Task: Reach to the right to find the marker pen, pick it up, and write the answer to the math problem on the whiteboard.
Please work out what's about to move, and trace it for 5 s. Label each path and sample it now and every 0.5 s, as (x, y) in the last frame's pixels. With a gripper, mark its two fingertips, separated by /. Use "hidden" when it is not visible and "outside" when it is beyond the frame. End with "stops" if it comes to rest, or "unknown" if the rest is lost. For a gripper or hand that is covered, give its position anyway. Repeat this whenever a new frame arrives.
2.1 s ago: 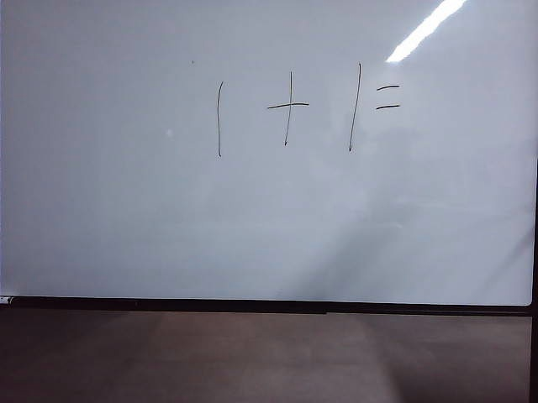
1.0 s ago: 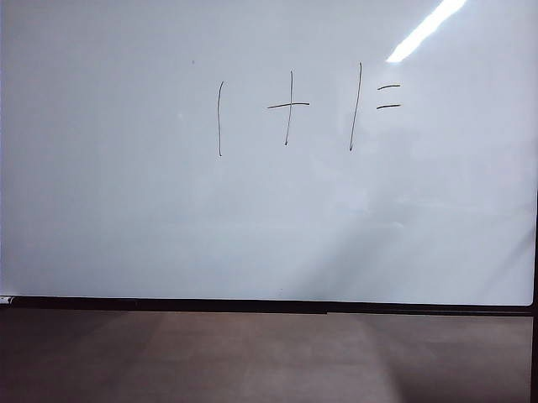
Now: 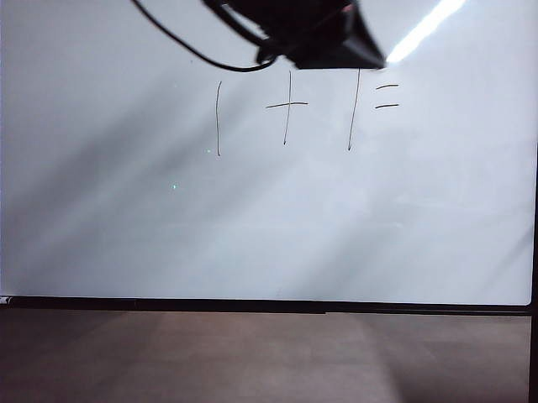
robot's left gripper: (380, 66)/(380, 66) (418, 73)/(418, 73) stops

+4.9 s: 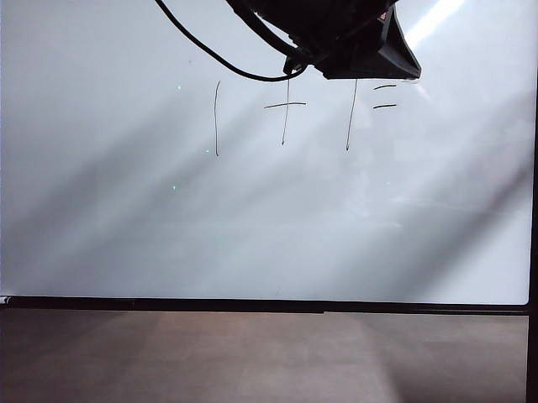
marker pen: hidden hidden hidden (506, 15) (474, 35) (459, 36) (451, 43) (446, 49) (446, 50) (449, 51) (466, 52)
robot's left gripper: (417, 73)/(417, 73) (417, 75)/(417, 75) (417, 75)/(417, 75) (350, 41)/(350, 41) (329, 42)/(329, 42) (341, 36)/(341, 36) stops
robot's right gripper: outside outside outside outside/(528, 2) (487, 24)/(494, 27) (467, 28)/(474, 31) (460, 26)/(466, 29) (455, 39)/(462, 42) (454, 43)/(461, 46) (457, 43)/(464, 46) (477, 44)/(484, 46)

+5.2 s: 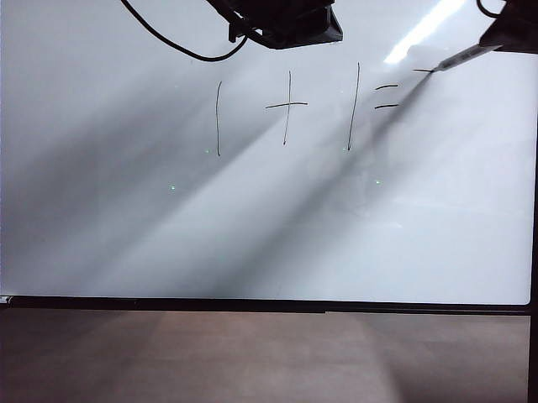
marker pen: (472, 53) (495, 54) (499, 56) (497, 63) (496, 76) (501, 89) (495, 104) (488, 110) (466, 97) (445, 97) (447, 101)
robot's right gripper: (486, 44)/(493, 47) (514, 44)/(521, 46) (513, 47)/(520, 49) (510, 57)/(517, 59) (504, 81)/(511, 83) (509, 96)/(517, 98) (499, 102)/(507, 104) (497, 117)/(504, 119) (470, 99)/(477, 102) (457, 94)/(464, 96) (455, 99)/(462, 102)

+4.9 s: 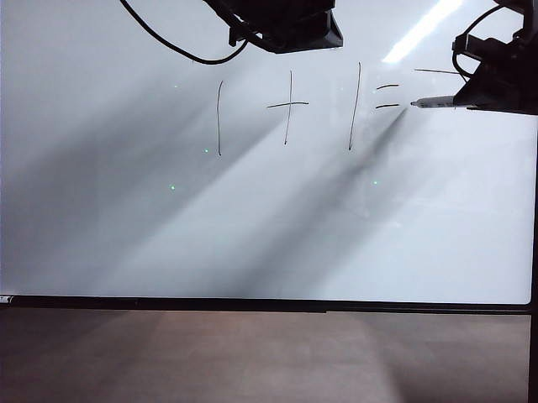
marker pen: (449, 102) (442, 99) (440, 101) (444, 102) (462, 103) (479, 104) (489, 101) (479, 88) (436, 85) (442, 91) (442, 102)
robot's right gripper: (456, 102)/(462, 104) (448, 99)/(455, 102) (447, 103)/(454, 106) (453, 106)/(460, 108) (474, 107)/(481, 109) (494, 109)/(501, 111) (503, 111)/(510, 113) (487, 87)/(494, 90) (442, 87)/(449, 90) (448, 93)/(455, 95) (447, 103)/(454, 106)

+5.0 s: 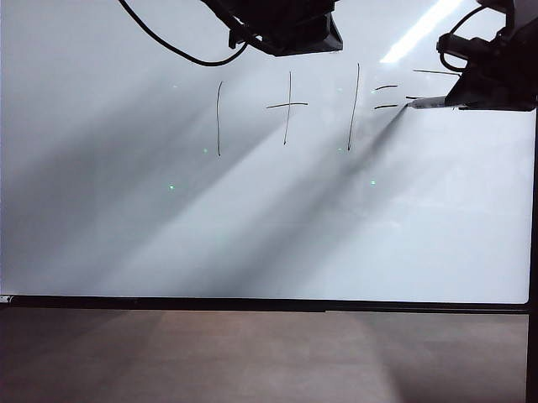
marker pen: (442, 102) (441, 98) (440, 93) (440, 113) (447, 145) (440, 127) (443, 128) (465, 132) (492, 130) (506, 117) (518, 98)
robot's right gripper: (447, 102)/(454, 105) (446, 99)/(453, 101) (445, 94)/(452, 96) (443, 114)/(450, 116) (452, 147)/(459, 149) (446, 129)/(453, 131) (446, 124)/(453, 126) (471, 134)/(479, 136) (504, 133)/(511, 135) (507, 119)/(515, 121) (526, 97)/(534, 100)

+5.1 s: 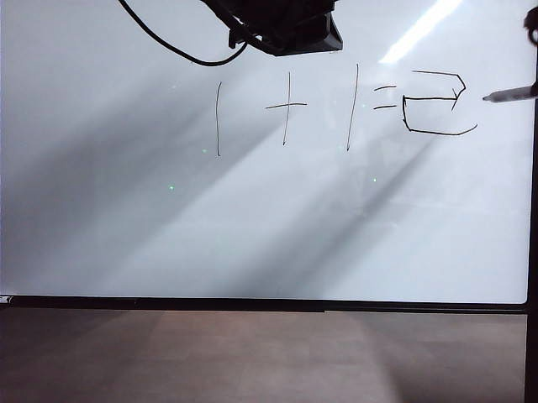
marker pen: (521, 94) (530, 69) hidden hidden hidden hidden hidden hidden hidden hidden hidden
robot's left gripper: (342, 45)/(342, 45) (342, 45)/(342, 45) (342, 45)/(342, 45) (342, 46)/(342, 46) (345, 49)/(345, 49) (346, 48)/(346, 48) outside outside outside outside outside
robot's right gripper: (532, 93)/outside outside outside outside outside stops

